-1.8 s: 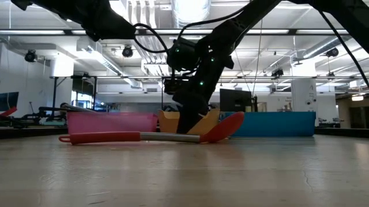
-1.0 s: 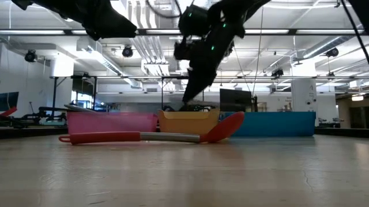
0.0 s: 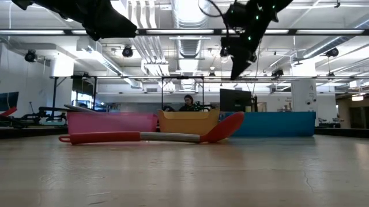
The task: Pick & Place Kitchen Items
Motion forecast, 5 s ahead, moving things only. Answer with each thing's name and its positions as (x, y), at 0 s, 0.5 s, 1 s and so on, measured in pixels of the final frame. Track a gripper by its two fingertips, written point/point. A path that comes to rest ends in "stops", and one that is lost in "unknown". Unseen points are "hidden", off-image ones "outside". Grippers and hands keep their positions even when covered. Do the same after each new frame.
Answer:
robot's left gripper: (135, 34)/(136, 28) (135, 34)/(136, 29) (134, 36)/(135, 31) (134, 36)/(135, 30) (134, 36)/(135, 30) (134, 38)/(135, 32) (131, 48)/(133, 42) (137, 48)/(138, 43) (161, 68)/(163, 68) (145, 104)/(144, 104) (133, 124)/(131, 125)
robot's right gripper: (232, 77)/(232, 77) (232, 104)/(232, 104) (238, 120)/(238, 120) (242, 129)/(243, 129) (239, 126)/(241, 125) (239, 112)/(242, 112) (241, 80)/(243, 80) (242, 42)/(242, 42) (243, 35)/(243, 35) (245, 37)/(245, 37) (246, 38)/(246, 38)

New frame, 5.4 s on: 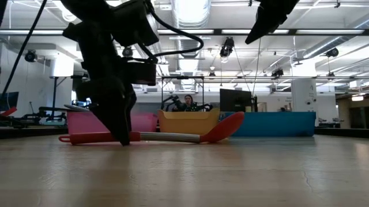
red spoon with steel shaft: (153, 134) (152, 131) (149, 110) (140, 70) (119, 69) (105, 78) (102, 88) (101, 100) (101, 102) (103, 105) (100, 110)
robot's left gripper: (128, 139)/(125, 143) (127, 141)/(125, 143) (121, 114)/(119, 115) (121, 68)/(120, 68) (104, 66)/(103, 67) (92, 72)/(92, 74) (91, 79)/(90, 82) (88, 93)/(87, 95) (89, 93)/(87, 95) (90, 94)/(86, 99) (87, 101)/(83, 107)
robot's right gripper: (247, 42)/(247, 42) (249, 48)/(249, 48) (249, 48)/(249, 48) (249, 48)/(249, 48) (249, 47)/(249, 47) (248, 47)/(248, 47) (248, 47)/(248, 47) (249, 48)/(249, 48) (253, 57)/(253, 57) (250, 55)/(250, 55) (250, 55)/(250, 55)

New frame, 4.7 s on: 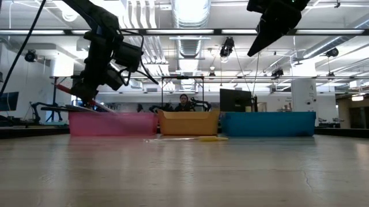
red spoon with steel shaft: (104, 108) (97, 112) stops
yellow spatula with clear handle: (187, 139) (187, 139) (187, 139) (187, 139) (187, 139) (187, 139) (187, 139) (186, 139) (184, 137) (183, 136) (182, 107)
robot's left gripper: (90, 93)/(86, 100) (86, 102)/(82, 107) (100, 87)/(100, 86) (120, 66)/(119, 61) (130, 45)/(130, 44) (130, 42)/(129, 41) (128, 44)/(128, 43) (125, 51)/(124, 52) stops
robot's right gripper: (250, 55)/(250, 55) (250, 55)/(250, 55) (249, 55)/(249, 55) (249, 52)/(249, 52) (240, 53)/(240, 53) (224, 92)/(218, 91) (217, 117)/(210, 114) (220, 136)/(214, 133) (217, 141)/(212, 140) (218, 141)/(217, 141) (214, 114)/(214, 114)

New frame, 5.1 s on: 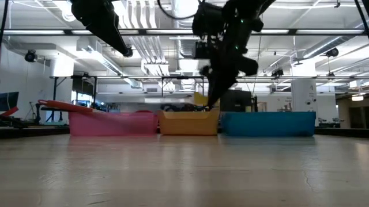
yellow spatula with clear handle: (182, 99) (176, 73) (183, 89) (189, 103) (191, 109) (192, 114) hidden hidden hidden hidden hidden
robot's left gripper: (126, 51)/(125, 52) (126, 51)/(125, 52) (127, 50)/(125, 51) (127, 50)/(126, 51) (128, 50)/(126, 51) (128, 50)/(126, 51) (128, 50)/(126, 51) (129, 49)/(128, 50) (148, 33)/(146, 32) (128, 23)/(128, 22) (104, 18)/(103, 17)
robot's right gripper: (212, 106)/(212, 106) (198, 79)/(198, 79) (206, 85)/(207, 85) (208, 105)/(208, 105) (210, 125)/(210, 125) (211, 127)/(211, 127) (209, 124)/(211, 123) (208, 85)/(210, 85) (212, 38)/(212, 38) (233, 32)/(233, 32) (244, 27)/(244, 27)

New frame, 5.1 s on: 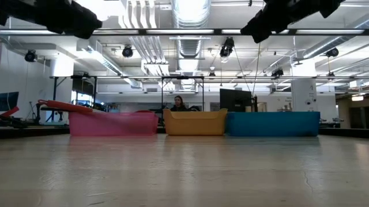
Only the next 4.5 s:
robot's left gripper: (102, 21)/(101, 21) (83, 21)/(82, 21) (78, 60)/(77, 59) (75, 74)/(75, 74) (75, 41)/(75, 41) (83, 44)/(82, 43) (92, 52)/(91, 51) stops
robot's right gripper: (242, 31)/(242, 31) (264, 31)/(264, 31) (269, 38)/(269, 38) (274, 49)/(274, 49) (286, 66)/(286, 66) (290, 53)/(290, 53) (289, 54)/(288, 54) (292, 53)/(292, 53) stops

